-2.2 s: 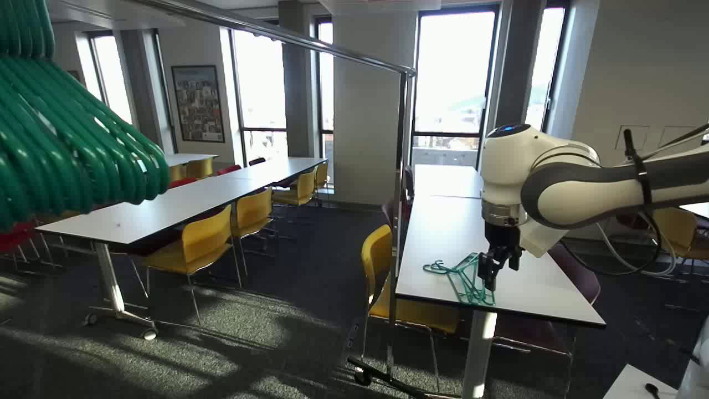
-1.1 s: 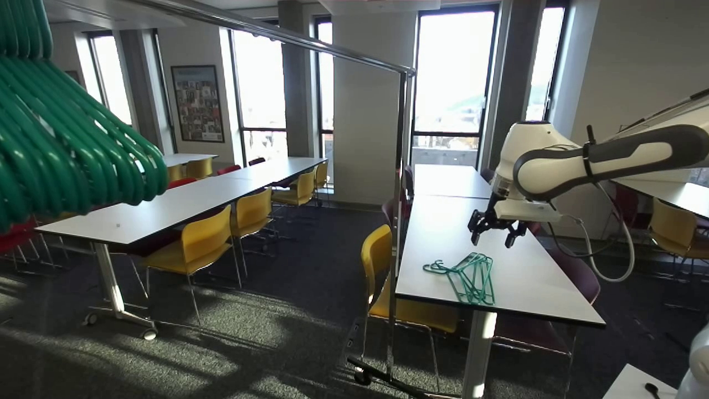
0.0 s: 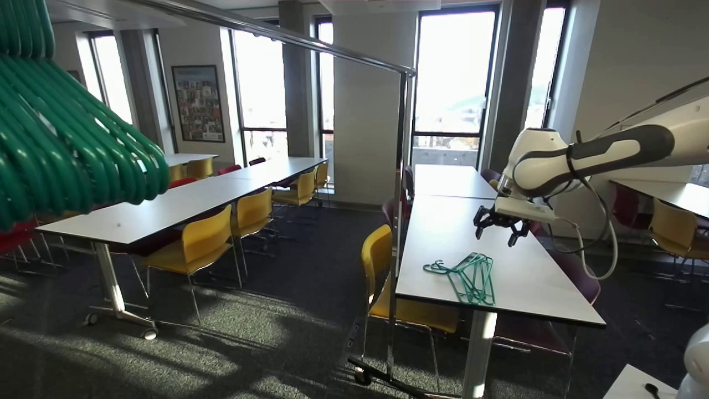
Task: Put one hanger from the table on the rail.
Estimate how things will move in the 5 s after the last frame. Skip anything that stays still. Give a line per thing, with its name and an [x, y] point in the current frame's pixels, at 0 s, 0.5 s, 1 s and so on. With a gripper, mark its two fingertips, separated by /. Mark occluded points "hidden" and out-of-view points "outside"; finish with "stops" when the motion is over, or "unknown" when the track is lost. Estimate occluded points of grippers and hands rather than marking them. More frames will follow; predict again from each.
gripper: [508, 244]/[479, 238] [516, 246]/[489, 235] [509, 251]/[484, 241] [508, 250]/[483, 241] [509, 260]/[485, 251] [509, 264]/[486, 256] [505, 271]/[484, 262] [503, 273]/[483, 265] [504, 277]/[484, 269] [504, 279]/[483, 271] [504, 285]/[484, 277]

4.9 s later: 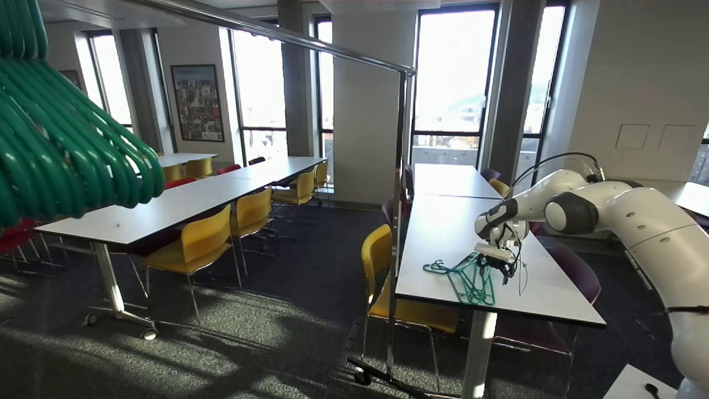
green plastic hanger: [466, 277] [466, 276] [469, 275] [469, 274] [470, 272] [470, 265] [472, 256] [467, 240] [462, 224] [453, 211] [438, 207]
gripper: [504, 283]/[484, 276] [498, 285]/[486, 280] [493, 282]/[490, 282] [493, 282]/[491, 281] [492, 279]/[490, 278] [492, 274]/[490, 273] [493, 265]/[491, 264] [494, 254]/[492, 252] [487, 234]/[485, 232] [467, 223]/[466, 221] [453, 220]/[452, 218]

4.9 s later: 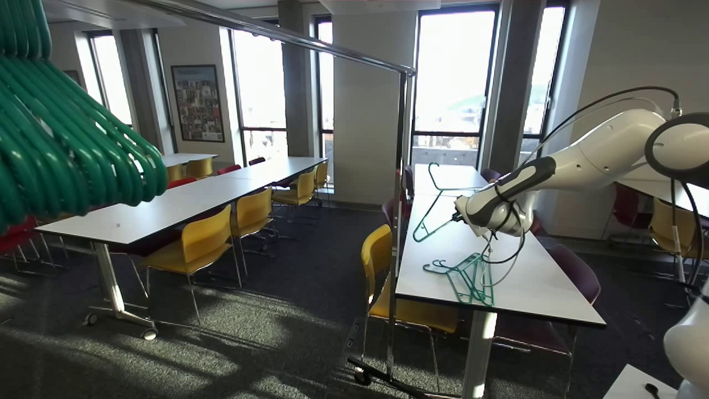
green plastic hanger: [440, 205] [428, 217] [431, 231] [445, 238] [456, 231] [461, 215] [459, 205] [456, 195] [464, 193] [466, 196] [450, 186]
gripper: [455, 219]/[454, 217] [440, 230]/[438, 228] [445, 242]/[443, 240] [458, 248]/[456, 247] [467, 249]/[465, 248] [464, 237]/[462, 236] [461, 229]/[459, 227] [452, 219]/[451, 217] [458, 215]/[457, 213] stops

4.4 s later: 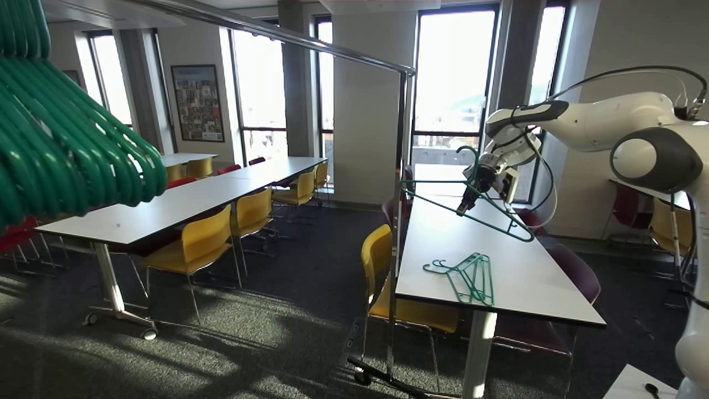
green plastic hanger: [470, 198] [454, 188] [437, 178] [415, 166] [388, 159] [372, 145] [369, 124] [368, 106] [368, 96] [370, 91] [369, 90]
gripper: [459, 216]/[459, 215] [459, 219]/[459, 217] [451, 216]/[451, 215] [404, 182]/[404, 180] [374, 186]/[374, 184] [364, 176]/[363, 173] [360, 156]/[360, 153] [357, 138]/[357, 135] [354, 135]/[354, 131] [360, 126]/[359, 123] [361, 126]/[360, 123]

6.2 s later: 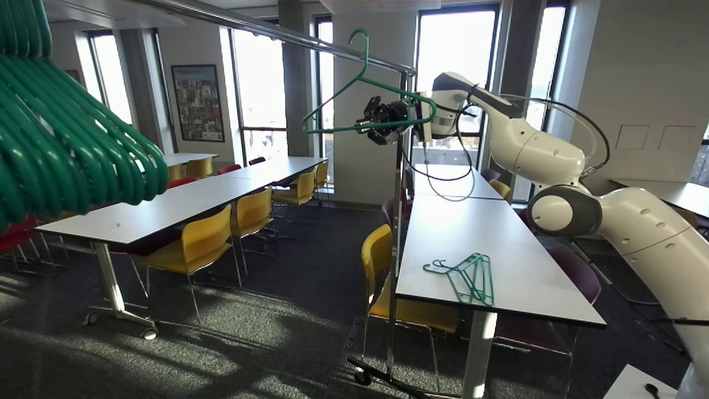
green plastic hanger: [367, 94] [371, 88] [376, 82] [374, 87] [366, 95] [362, 89] [355, 83] [350, 90] [351, 96] [356, 104] [360, 101]
gripper: [357, 132]/[356, 129] [360, 127]/[359, 123] [366, 121]/[365, 117] [364, 126]/[363, 122] [357, 131]/[356, 128] [352, 125]/[352, 121] [347, 117]/[346, 113] [344, 125]/[343, 122] [343, 131]/[342, 128] [345, 141]/[341, 126] [353, 134]/[351, 102]

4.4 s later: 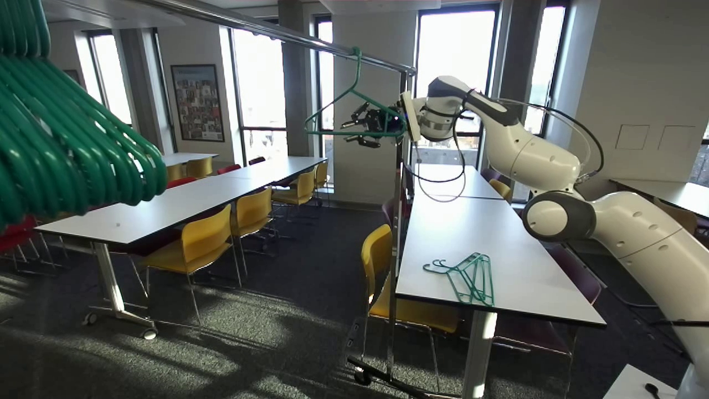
gripper: [344, 141]/[341, 130] [351, 134]/[348, 105] [362, 137]/[359, 105] [368, 143]/[365, 113] [372, 155]/[365, 128] [370, 139]/[364, 114] [381, 159]/[368, 142] [410, 181]/[393, 169] [420, 187]/[403, 176] [419, 209]/[400, 204] [420, 237]/[401, 235]

